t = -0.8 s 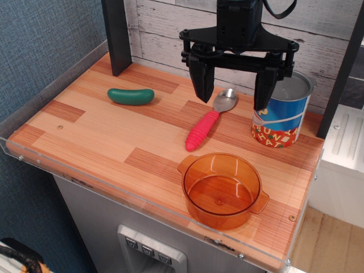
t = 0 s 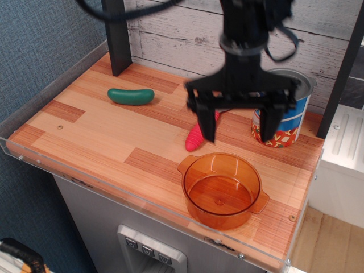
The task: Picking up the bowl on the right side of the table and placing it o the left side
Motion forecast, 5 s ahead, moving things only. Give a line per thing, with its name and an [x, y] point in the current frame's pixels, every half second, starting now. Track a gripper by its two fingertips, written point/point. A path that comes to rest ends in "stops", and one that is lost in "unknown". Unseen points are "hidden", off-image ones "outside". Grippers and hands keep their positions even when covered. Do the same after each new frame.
transparent orange bowl: [222, 191] [222, 191] [222, 191] [210, 187] [189, 169] [128, 126] [63, 107] [60, 114] [57, 122] [56, 126] [55, 127]
black robot gripper: [210, 142]/[266, 142] [221, 176]/[270, 167] [225, 202]/[268, 188] [230, 194]/[250, 187] [221, 175]/[231, 172] [159, 136]/[170, 139] [95, 122]/[105, 123] [90, 127]/[100, 128] [85, 132]/[94, 133] [78, 133]/[95, 134] [75, 117]/[104, 117]

